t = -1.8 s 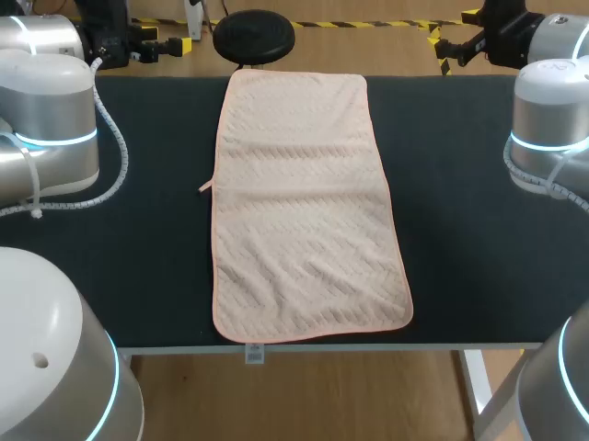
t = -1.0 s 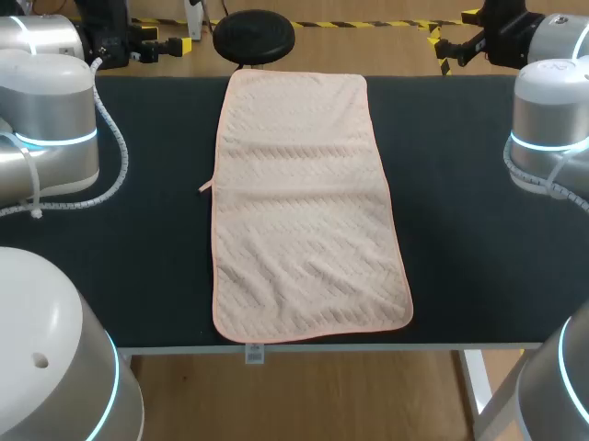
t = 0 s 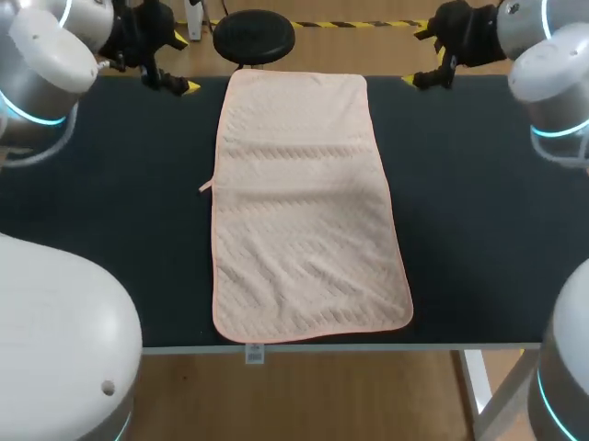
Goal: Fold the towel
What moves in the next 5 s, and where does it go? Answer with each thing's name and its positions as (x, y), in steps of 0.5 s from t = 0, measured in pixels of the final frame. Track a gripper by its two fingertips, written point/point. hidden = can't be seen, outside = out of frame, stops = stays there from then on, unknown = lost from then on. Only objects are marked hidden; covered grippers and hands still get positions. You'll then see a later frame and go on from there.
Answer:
robot's left gripper: (188, 48)/(198, 85) (193, 54)/(196, 91) (207, 87)/(204, 122) (211, 93)/(209, 124) (212, 93)/(210, 125) (226, 115)/(225, 145) (233, 135)/(230, 164) (237, 149)/(236, 175) (238, 153)/(236, 179) (238, 157)/(237, 184) (237, 158)/(236, 181)
robot's right gripper: (402, 80)/(412, 41) (398, 91)/(400, 52) (390, 122)/(387, 86) (387, 127)/(388, 91) (386, 128)/(386, 92) (374, 154)/(372, 121) (372, 163)/(372, 131) (371, 172)/(369, 141) (369, 176)/(365, 146) (370, 180)/(366, 151) (370, 179)/(367, 157)

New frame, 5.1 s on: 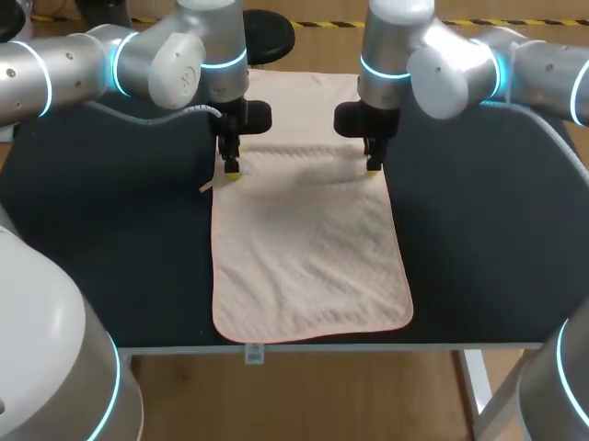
pink towel: (306, 211) (306, 209) (304, 191) (298, 124) (298, 62) (303, 38) (303, 75) (302, 123) (299, 146) stops
robot's left gripper: (237, 160)/(236, 179) (239, 164)/(239, 166) (233, 125)/(233, 126) (222, 43)/(222, 44) outside outside (219, 6)/(219, 7) (226, 85)/(226, 86) (230, 108)/(230, 109) (234, 98)/(234, 98) (237, 105)/(237, 106)
robot's right gripper: (370, 177)/(368, 160) (370, 165)/(370, 164) (373, 129)/(373, 128) (377, 51)/(377, 50) outside outside (388, 19)/(388, 18) (390, 90)/(390, 89) (386, 121)/(386, 120) (380, 112)/(380, 111) (375, 117)/(375, 117)

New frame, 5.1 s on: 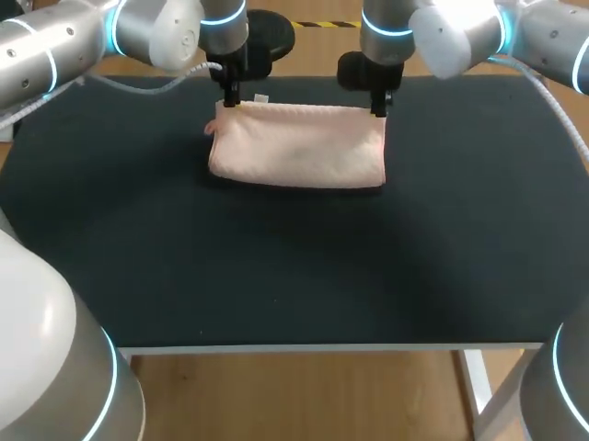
robot's left gripper: (238, 105)/(238, 107) (232, 82)/(235, 107) (222, 73)/(221, 108) (207, 86)/(204, 118) stops
robot's right gripper: (375, 119)/(375, 115) (374, 119)/(376, 91) (378, 117)/(383, 82) (387, 125)/(395, 89) (393, 128)/(399, 91) (392, 127)/(399, 91) (374, 131)/(394, 104) (373, 139)/(403, 129) (365, 146)/(395, 156) (360, 141)/(382, 167) (354, 141)/(371, 166)

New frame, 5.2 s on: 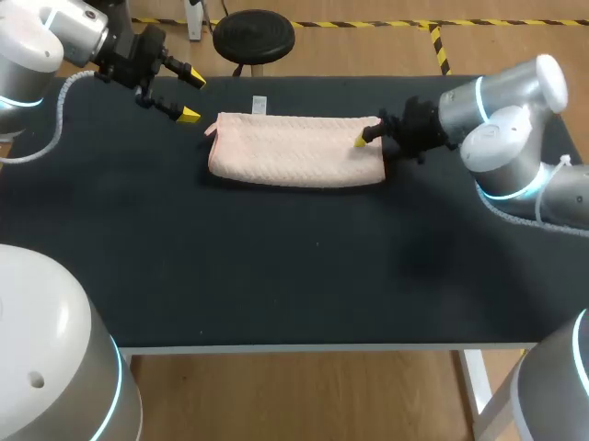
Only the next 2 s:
pink towel: (297, 151) (290, 148) (276, 147) (263, 145) (252, 144)
robot's right gripper: (353, 146)/(367, 161) (344, 134)/(345, 135) (280, 112)/(282, 113) (232, 123)/(234, 124) (213, 104)/(239, 110)

